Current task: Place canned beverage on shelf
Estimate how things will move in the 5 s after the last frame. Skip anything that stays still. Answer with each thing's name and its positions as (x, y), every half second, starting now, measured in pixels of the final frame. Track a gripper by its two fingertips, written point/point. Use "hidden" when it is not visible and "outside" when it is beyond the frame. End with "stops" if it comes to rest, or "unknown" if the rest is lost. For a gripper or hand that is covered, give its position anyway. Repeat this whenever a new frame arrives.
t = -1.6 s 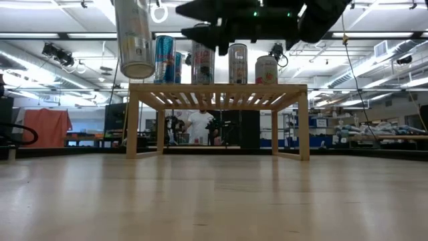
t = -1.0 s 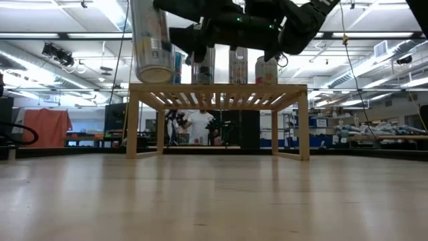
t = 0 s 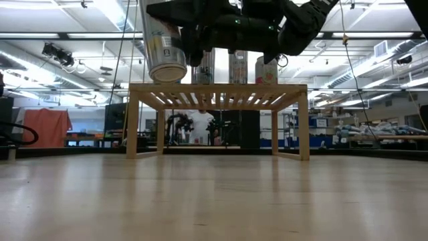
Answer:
silver Celsius can with orange lettering: (163, 37) (196, 29) (229, 20) (247, 24) (242, 45) (241, 53) stops
robot's left gripper: (158, 12)/outside outside outside outside outside outside outside outside outside outside outside
robot's right gripper: (150, 9)/(151, 31) (155, 23)/(161, 41) outside/(214, 3) (236, 24)/(243, 33) (231, 39)/(239, 47) (230, 48)/(238, 56) (228, 48)/(239, 58) (231, 37)/(242, 49) (246, 24)/(257, 34) (258, 12)/(270, 22) (262, 19)/(276, 26)

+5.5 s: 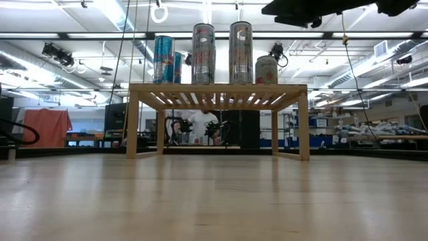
robot's right gripper: (262, 12)/(274, 21) outside/(275, 11) outside/(276, 3) outside/(275, 5) outside/(274, 8) outside/(274, 11) stops

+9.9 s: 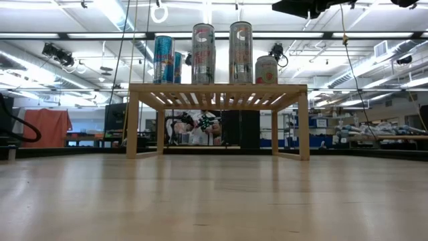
pink and white Spindrift can: hidden hidden hidden hidden hidden hidden (0, 92) (28, 85) (49, 79) (59, 72) (63, 68)
robot's left gripper: outside outside outside outside outside outside outside outside (33, 61)/(29, 15) (46, 57)/(38, 6) (61, 56)/(53, 3)
robot's right gripper: outside/(272, 9) outside/(272, 8) outside/(272, 2) outside outside outside/(243, 7) (232, 6)/(211, 44) (193, 8)/(164, 50) (112, 28)/(99, 81) (85, 8)/(65, 73) (73, 10)/(56, 64)

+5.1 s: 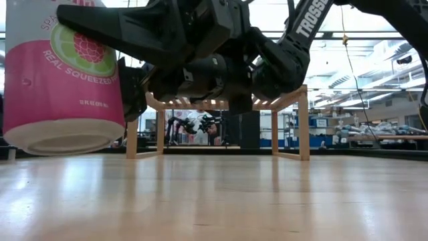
pink and white Spindrift can: (63, 68) (64, 67) (76, 90) (80, 86) (84, 82) (153, 60) (222, 38) (269, 33) (282, 55) (278, 62) (277, 62)
robot's left gripper: (65, 57)/(59, 6) (64, 55)/outside (61, 70)/(52, 44) (48, 60)/(48, 32) outside outside outside outside outside stops
robot's right gripper: (71, 11)/(55, 64) (75, 12)/(57, 67) (75, 45)/(72, 86) (82, 36)/(77, 78) (86, 44)/(84, 83) (128, 2)/(134, 29) outside (269, 25)/(276, 33) (275, 44)/(279, 54) (271, 56)/(275, 64) (271, 57)/(275, 66)

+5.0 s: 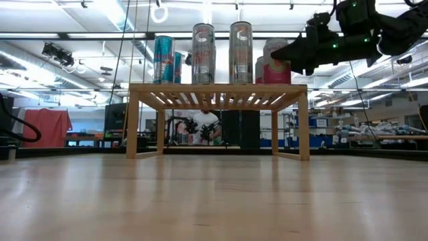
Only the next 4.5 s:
pink and white Spindrift can: (277, 62) (277, 61) (279, 60) (297, 90) (323, 141) (330, 144) stops
robot's left gripper: outside outside (26, 54)/(36, 47) (48, 42)/(58, 38) (50, 41)/(62, 35) (51, 41)/(64, 32) (53, 40)/(62, 31) (56, 39)/(60, 29) (57, 39)/(60, 28) (58, 38)/(55, 25)
robot's right gripper: (271, 57)/(275, 66) (271, 55)/(274, 65) (280, 31)/(278, 48) (284, 34)/(285, 51) (301, 9)/(286, 34) outside/(298, 7) outside outside/(318, 23) (315, 27)/(345, 64) (316, 92)/(360, 116)

